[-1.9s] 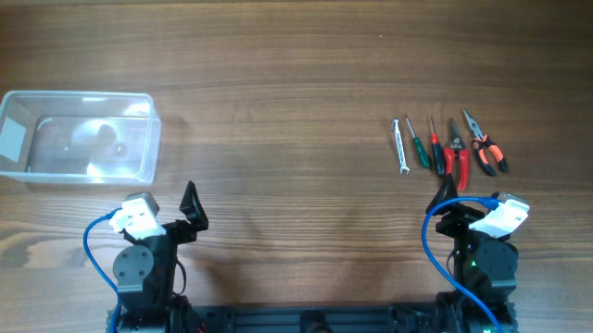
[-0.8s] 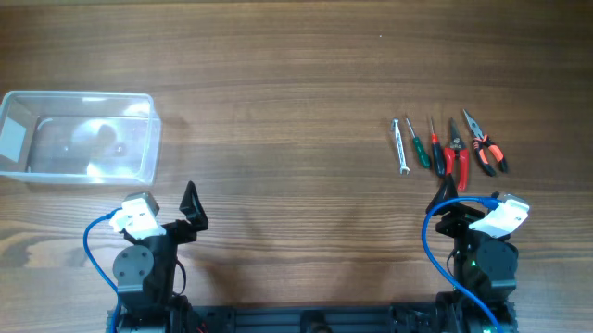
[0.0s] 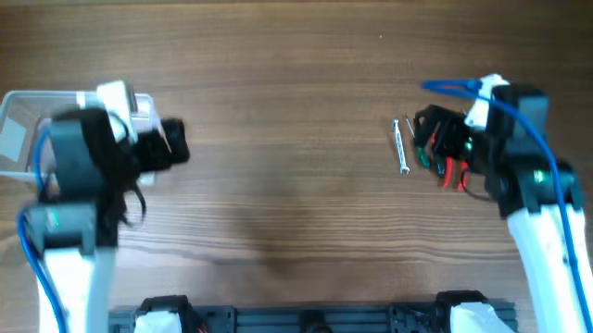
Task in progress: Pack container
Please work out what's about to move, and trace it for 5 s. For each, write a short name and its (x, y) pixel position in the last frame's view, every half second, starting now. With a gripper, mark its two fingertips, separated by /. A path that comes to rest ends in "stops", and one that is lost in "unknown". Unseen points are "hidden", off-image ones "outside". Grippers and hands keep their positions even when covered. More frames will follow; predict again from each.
clear plastic container: (80, 138) (80, 138) (80, 138) (80, 138) (93, 128) (137, 124) (268, 112) (291, 112) (305, 130) (303, 141) (303, 141)
robot's left gripper: (125, 135)/(180, 125) outside/(41, 86) outside/(18, 134) outside/(8, 139) (5, 142)/(13, 140) (63, 141)/(64, 141) (194, 101)/(194, 101) (219, 124)/(220, 124) (231, 148)/(231, 148) (209, 164)/(249, 164) (102, 101)/(167, 93)
robot's right gripper: (418, 118)/(465, 132) (405, 128)/(448, 142) (410, 143)/(455, 158) (413, 157)/(459, 171) (413, 160)/(459, 175) (412, 163)/(458, 178) (412, 165)/(458, 180) (412, 164)/(458, 179) (412, 161)/(458, 175) (412, 159)/(458, 173) (430, 141)/(473, 162)

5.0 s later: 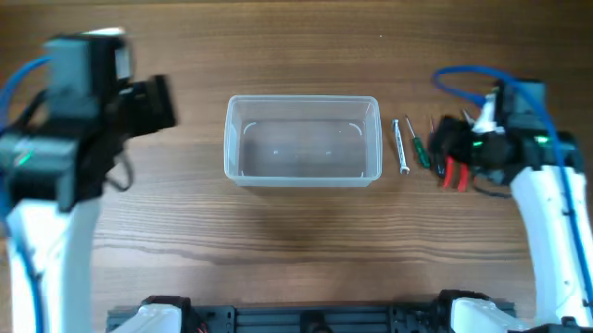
orange and black needle-nose pliers: (485, 144) (485, 144) (482, 137) (467, 102) (452, 67) (408, 72) (345, 105) (282, 138) stops
robot's left gripper: (102, 101)/(167, 93) (24, 127)/(94, 102) stops
robot's right gripper: (430, 141)/(473, 162) (490, 114)/(526, 128) (472, 149)/(499, 153) (474, 155)/(488, 157) (494, 119)/(497, 119) (309, 151)/(311, 148) (289, 142)/(290, 139) (298, 104)/(333, 64) (490, 108)/(538, 122) (448, 153)/(481, 156) (441, 158)/(462, 162)

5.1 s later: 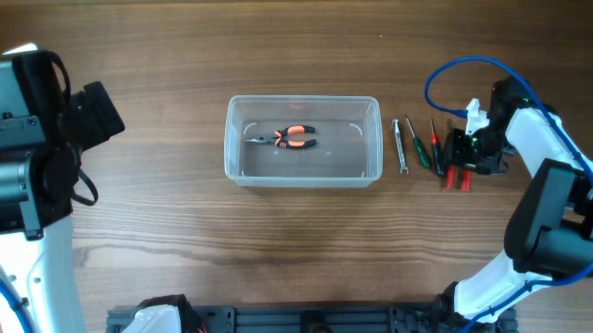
red-handled snips: (456, 155) (456, 155) (457, 155) (461, 156) (468, 158) (473, 161) (459, 61) hidden hidden (332, 134) (332, 134)
robot's right gripper: (441, 161)/(460, 166) (442, 157)/(459, 164) (446, 162)/(459, 173) (454, 172)/(462, 176) (453, 170)/(465, 175) (461, 170)/(462, 171) (442, 80)/(445, 80) (316, 140)/(317, 137) (332, 155)/(350, 121) (396, 77)/(451, 48) (422, 136)/(449, 147)

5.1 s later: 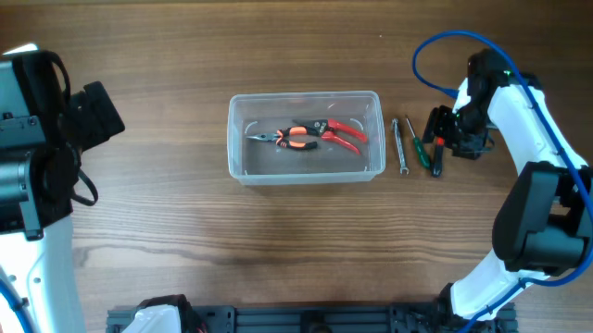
red and black screwdriver: (439, 149) (439, 148) (438, 137) (393, 71) (313, 157) (314, 159) (315, 161) (315, 161) (315, 161) (315, 161) hidden
robot's right gripper: (425, 141)/(453, 153) (432, 161)/(453, 170) (436, 162)/(439, 164) (365, 114)/(370, 110) (326, 163)/(327, 158) (320, 103)/(363, 65) (407, 123)/(443, 133) (419, 137)/(441, 139) (415, 144)/(431, 145) (421, 139)/(424, 139) (260, 170)/(261, 166)

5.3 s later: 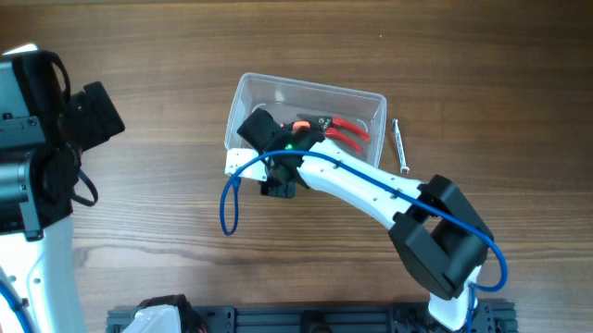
green screwdriver: hidden (255, 111) (264, 125) (275, 142) (282, 153) (282, 153) (282, 153) (281, 154) (279, 157) (277, 159) (275, 161)
small silver wrench: (400, 146) (400, 146) hidden hidden hidden hidden hidden (386, 148) (353, 151) (321, 153) (302, 154)
robot's right gripper: (268, 179)/(268, 175) (262, 132)/(264, 127) (288, 102)/(290, 99) (277, 145)/(302, 113) (366, 71)/(409, 59) (398, 134)/(414, 137) (394, 138)/(397, 138) (405, 92)/(407, 92) (300, 145)/(300, 143) (356, 64)/(413, 32) (384, 70)/(440, 71)

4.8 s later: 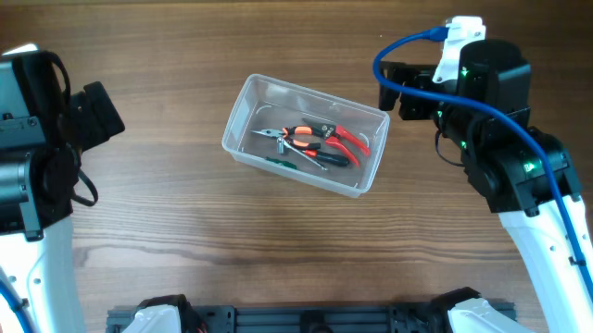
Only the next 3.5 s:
robot's left gripper: (24, 127)/(93, 103) (24, 128)/(93, 103) (23, 128)/(93, 103) (23, 128)/(93, 103) (21, 131)/(91, 105) (155, 182)/(203, 180) (160, 187)/(207, 186) (160, 187)/(207, 186)
robot's right gripper: (384, 66)/(440, 66) (456, 43)/(519, 54) (452, 172)/(502, 183) (440, 174)/(484, 186) stops

